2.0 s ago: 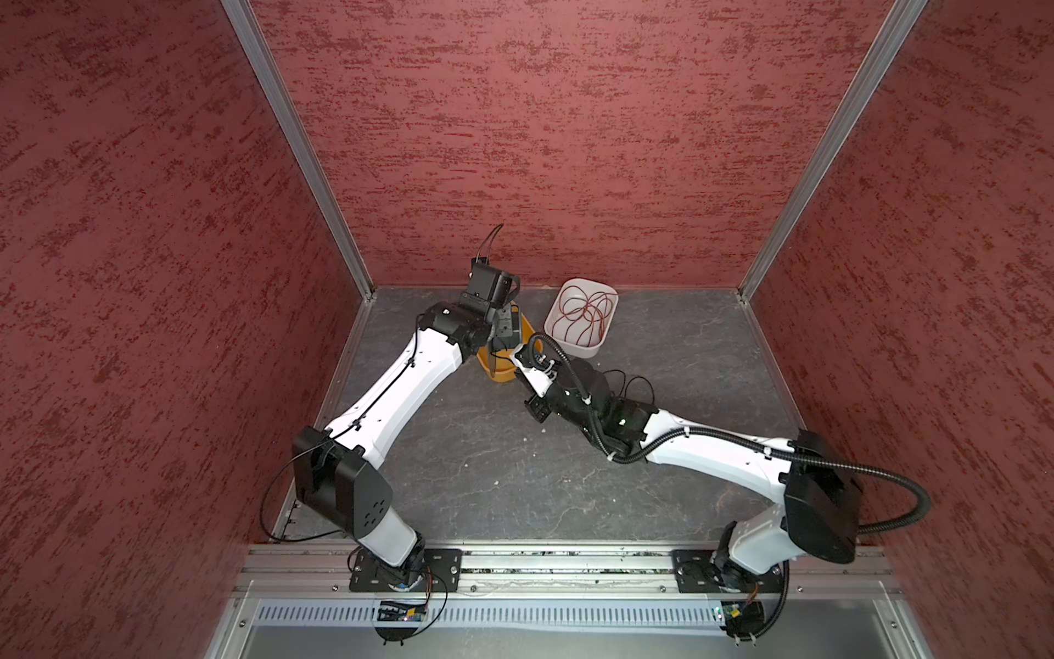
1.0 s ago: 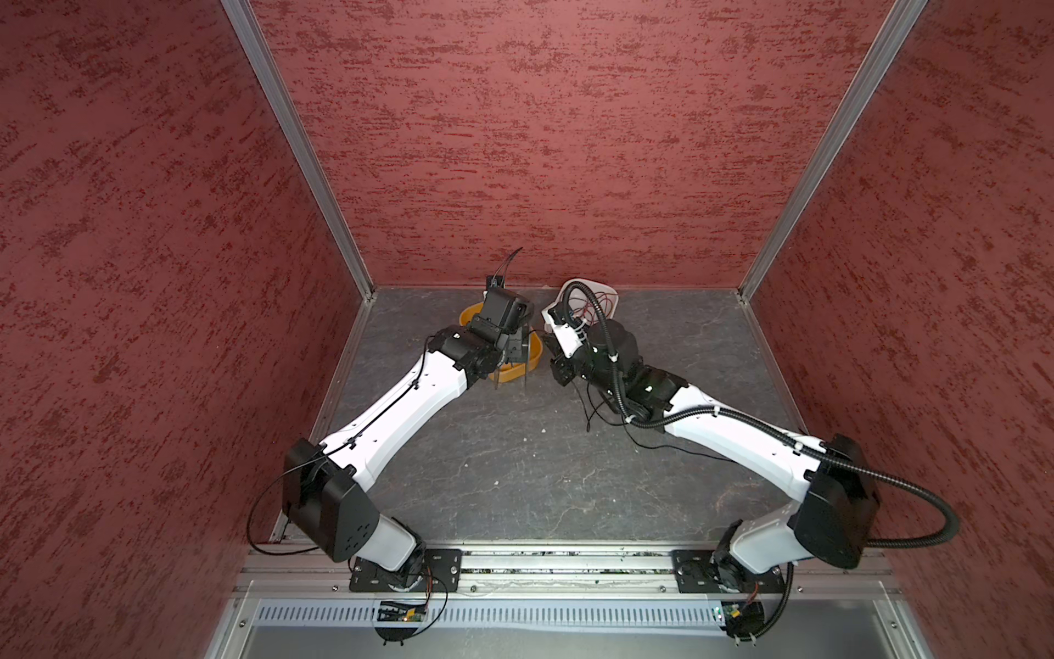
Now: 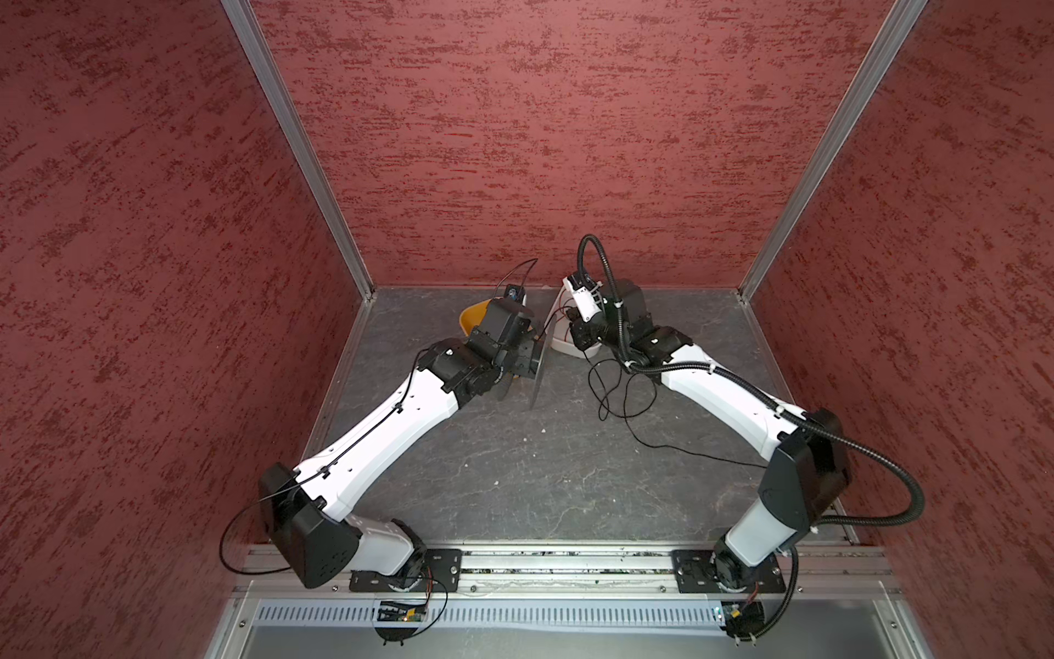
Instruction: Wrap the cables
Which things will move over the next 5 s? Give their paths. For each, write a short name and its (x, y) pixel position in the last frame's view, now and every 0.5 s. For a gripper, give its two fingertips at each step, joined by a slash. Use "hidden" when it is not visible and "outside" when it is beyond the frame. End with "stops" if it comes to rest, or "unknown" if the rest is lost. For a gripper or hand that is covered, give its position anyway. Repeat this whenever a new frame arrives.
dark gray cable spool: (525, 359) (520, 356) (515, 349) (511, 349) (509, 346) (507, 336) (506, 323) (501, 318) (512, 328) (519, 339) (528, 349)
thin black cable: (622, 400) (625, 408) (626, 409) (624, 408) (620, 404) (613, 398) (602, 392) (580, 407) (584, 416) (604, 414) (625, 408)
robot's left gripper: (514, 340)/(515, 340) (508, 337)/(510, 337) (497, 325)/(500, 325) (493, 327)/(495, 327) (489, 326)/(491, 326) (489, 317)/(490, 317) (484, 307)/(485, 307) (476, 305)/(477, 305) (495, 312)/(497, 312) (502, 331)/(504, 331) (512, 336)/(514, 336)
robot's right gripper: (571, 312)/(572, 312) (570, 357)/(586, 347) (574, 371)/(599, 354) (584, 383)/(601, 371) (594, 388)/(607, 381) (599, 388)/(599, 388) (569, 412)/(570, 412) (527, 433)/(528, 432) (523, 410)/(524, 409) (544, 365)/(545, 364) (572, 332)/(573, 331)

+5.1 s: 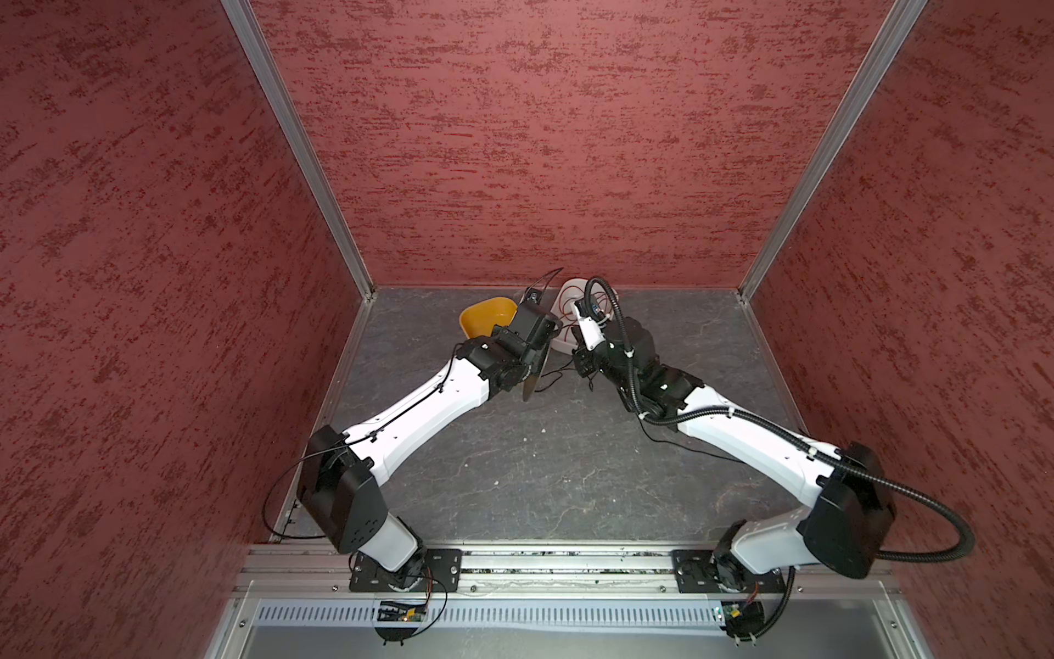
dark gray cable spool: (530, 351) (537, 356) (529, 346) (527, 331) (529, 328) (526, 328) (525, 329) (483, 324) (444, 319) (459, 323) (485, 325)
thin black cable: (629, 407) (629, 395) (632, 389) (627, 390) (626, 391) (627, 392) (622, 391) (630, 376) (641, 362) (650, 365) (643, 391)
robot's left gripper: (515, 336)/(517, 337) (525, 339)/(527, 340) (512, 323)/(514, 323) (505, 308)/(507, 308) (508, 308)/(510, 309) (504, 308)/(506, 308) (504, 309)/(506, 310) (477, 309)/(479, 309) (419, 311)/(421, 311) (426, 312)/(428, 311) (461, 312)/(463, 311)
robot's right gripper: (576, 329)/(577, 328) (573, 319)/(574, 319) (568, 344)/(575, 340) (571, 375)/(591, 362) (587, 369)/(609, 361) (586, 383)/(605, 374) (582, 380)/(605, 372) (591, 357)/(593, 356) (683, 358)/(687, 360) (709, 366)/(726, 376) (700, 359)/(738, 376)

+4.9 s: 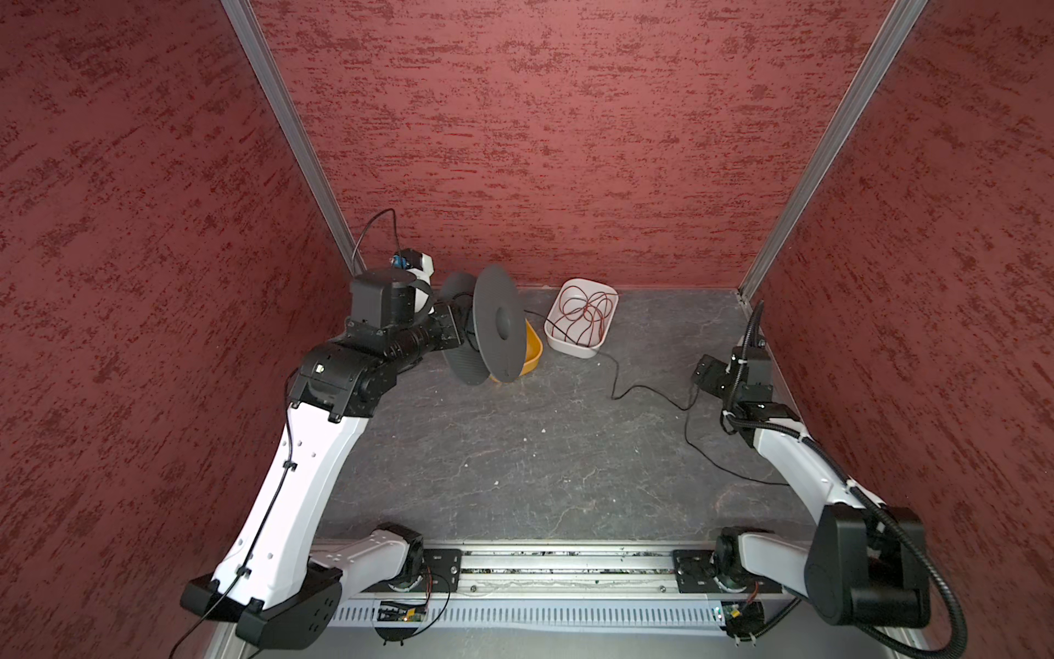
dark gray cable spool: (484, 325) (491, 325) (497, 325) (500, 326) (502, 326) (499, 316) (502, 297) (505, 305) (513, 323) (525, 342) (532, 345)
thin black cable: (646, 390) (634, 395) (622, 400) (619, 403) (619, 404) (613, 410) (603, 414) (611, 416) (619, 408) (625, 398) (627, 394)
robot's left gripper: (457, 312)/(459, 311) (466, 312)/(468, 311) (473, 310)/(475, 309) (478, 312)/(480, 312) (479, 310)/(480, 310) (477, 300)/(479, 300) (482, 282)/(483, 281) (486, 286)/(487, 286) (493, 310)/(495, 310) (510, 326)/(512, 326) (533, 332)/(535, 333)
robot's right gripper: (701, 363)/(737, 379) (657, 359)/(690, 365) (605, 374)/(629, 366) (597, 366)/(621, 351) (602, 376)/(615, 369) (600, 397)/(601, 397) (566, 405)/(567, 404) (538, 403)/(538, 403) (555, 350)/(556, 349) (588, 306)/(589, 305) (613, 287)/(614, 287)

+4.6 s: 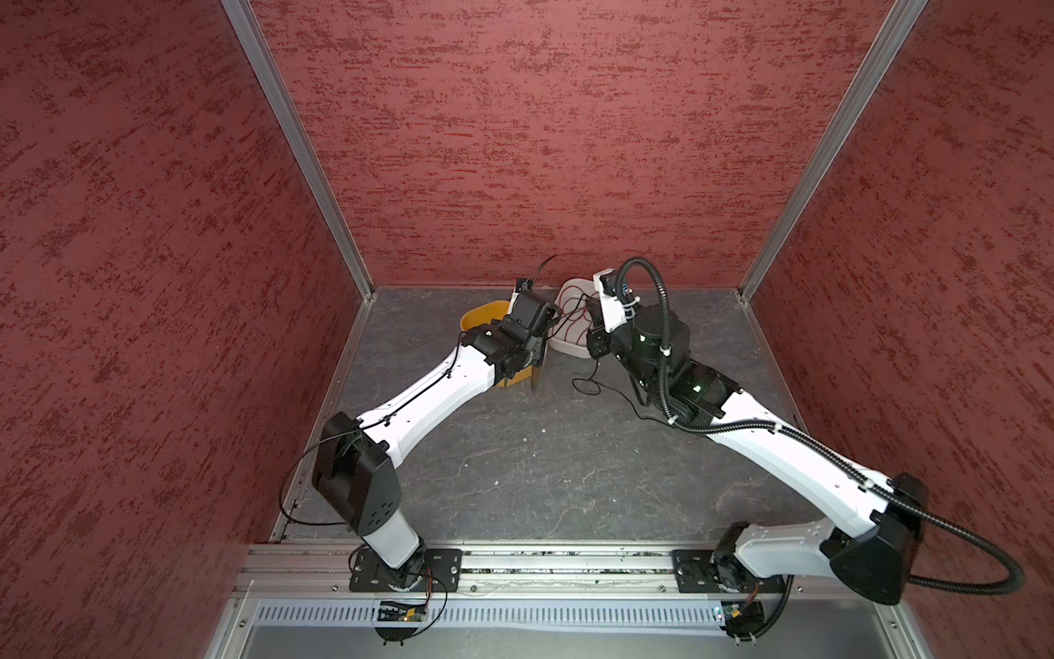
dark gray cable spool: (527, 346) (533, 345) (538, 345) (544, 338) (549, 321) (550, 314) (544, 312) (528, 308) (515, 312) (520, 327) (532, 341)
robot's left gripper: (515, 329)/(516, 329) (536, 333)/(538, 333) (538, 331)/(539, 332) (527, 314)/(529, 314) (529, 300)/(531, 300) (529, 297)/(531, 298) (522, 294)/(524, 294) (506, 291)/(508, 291) (493, 296)/(494, 296) (496, 313)/(498, 313) (514, 324)/(515, 324)
robot's right gripper: (589, 302)/(590, 301) (617, 289)/(619, 289) (614, 320)/(617, 319) (599, 365)/(616, 360) (605, 379)/(628, 372) (605, 371)/(622, 367) (603, 367)/(606, 367) (593, 377)/(594, 377) (559, 402)/(560, 401) (554, 378)/(555, 377) (561, 353)/(562, 352)

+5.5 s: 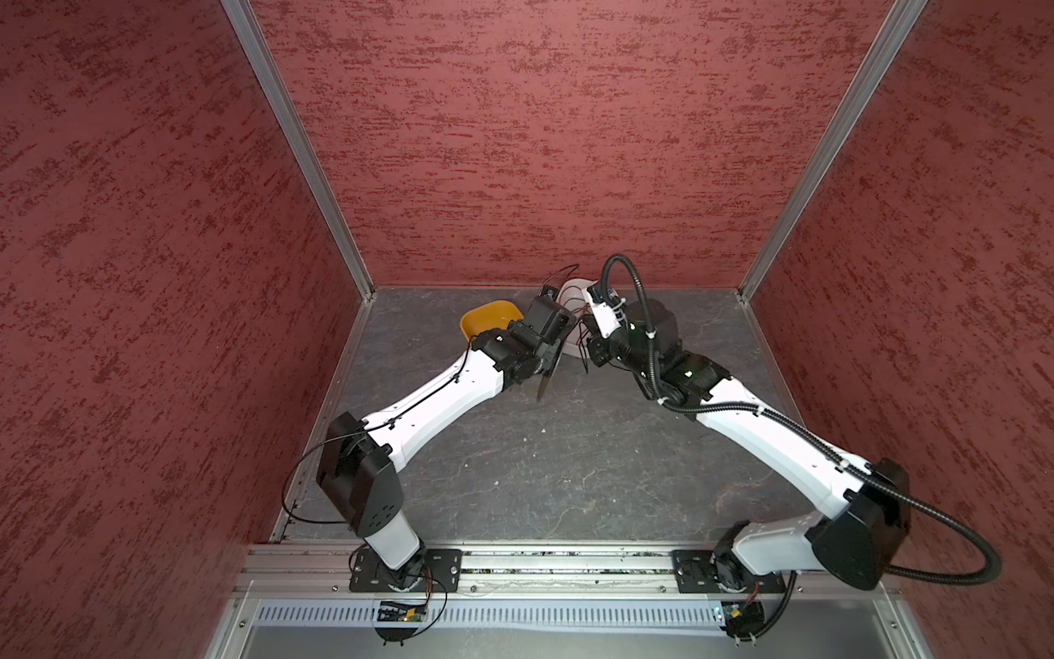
dark gray cable spool: (540, 351) (547, 356) (537, 347) (524, 319) stops
thin black cable: (613, 366) (609, 362) (610, 364) (613, 367) (611, 360) (596, 353) (593, 341) (596, 339) (602, 339) stops
robot's left gripper: (532, 335)/(534, 336) (537, 340)/(539, 341) (516, 328)/(518, 329) (499, 304)/(501, 304) (498, 304)/(500, 304) (501, 311)/(503, 311) (507, 314)/(509, 314) (497, 310)/(498, 310) (477, 309)/(479, 309) (481, 313)/(483, 313) (506, 309)/(507, 309)
robot's right gripper: (585, 318)/(586, 318) (595, 312)/(597, 311) (587, 340)/(591, 338) (586, 362)/(610, 348) (587, 364)/(612, 354) (574, 350)/(597, 337) (559, 354)/(575, 341) (574, 351)/(574, 350) (664, 350)/(665, 350) (677, 362)/(686, 366) (678, 353)/(706, 364)

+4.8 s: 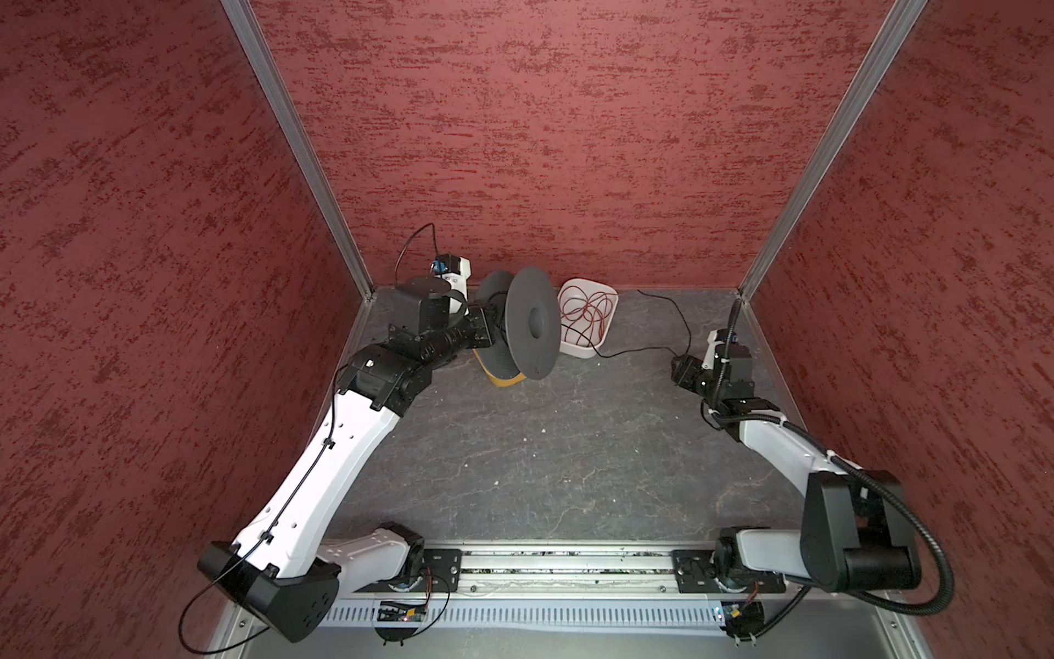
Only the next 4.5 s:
dark gray cable spool: (517, 323) (531, 326) (538, 325) (538, 323) (538, 322) (532, 317) (527, 319) (527, 328) (527, 337) (527, 344)
thin black cable: (613, 339) (603, 348) (599, 352) (599, 353) (599, 353) (597, 354) (594, 355) (593, 353) (589, 346) (583, 338)
robot's left gripper: (494, 310)/(496, 310) (513, 313)/(515, 313) (515, 308)/(517, 308) (519, 307)/(520, 307) (518, 307)/(519, 307) (512, 303)/(513, 303) (509, 298)/(511, 298) (511, 304)/(513, 304) (518, 314)/(520, 314) (520, 323)/(522, 323)
robot's right gripper: (675, 360)/(696, 369) (679, 349)/(709, 358) (615, 374)/(639, 369) (581, 399)/(599, 390) (556, 381)/(568, 374) (559, 383)/(560, 382) (539, 393)/(540, 393) (553, 373)/(554, 372) (561, 343)/(564, 341) (577, 321)/(581, 320)

